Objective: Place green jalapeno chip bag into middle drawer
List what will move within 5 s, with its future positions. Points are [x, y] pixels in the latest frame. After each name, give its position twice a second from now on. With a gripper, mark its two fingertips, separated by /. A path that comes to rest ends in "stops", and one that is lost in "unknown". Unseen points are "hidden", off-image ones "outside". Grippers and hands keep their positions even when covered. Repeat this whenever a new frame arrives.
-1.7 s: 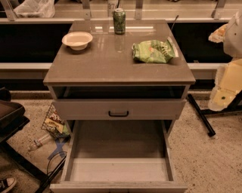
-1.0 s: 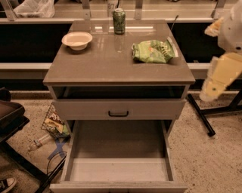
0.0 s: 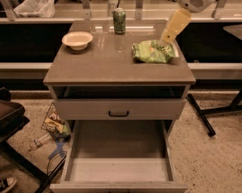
green jalapeno chip bag: [155, 51] [155, 51] [155, 51] [155, 51] [155, 51] [155, 52] [151, 53] [148, 53] [147, 53] [151, 49] [163, 38]
robot gripper with yellow fingers: [162, 44]/[166, 29] [160, 48]/[165, 34] [158, 52]/[163, 39] [158, 54]/[162, 43] [155, 59]/[159, 49] [151, 65]/[156, 54] [150, 65]/[154, 56] [150, 63]/[152, 58] [150, 62]/[152, 59] [154, 57]/[156, 54] [168, 44]/[169, 40]

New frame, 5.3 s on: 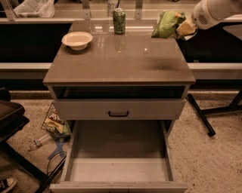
green jalapeno chip bag: [174, 26] [188, 35] [193, 55] [193, 79] [192, 87] [179, 108] [167, 136] [163, 143] [158, 146] [151, 145] [148, 145]
robot gripper with yellow fingers: [178, 32]/[180, 28] [193, 42]/[194, 36] [197, 61]/[199, 55] [197, 85]/[200, 78] [196, 93]/[198, 86] [184, 115]/[187, 107] [171, 144]/[177, 135] [167, 151]/[173, 142] [162, 155]/[167, 146] [155, 153]/[159, 144] [152, 152]/[157, 143]

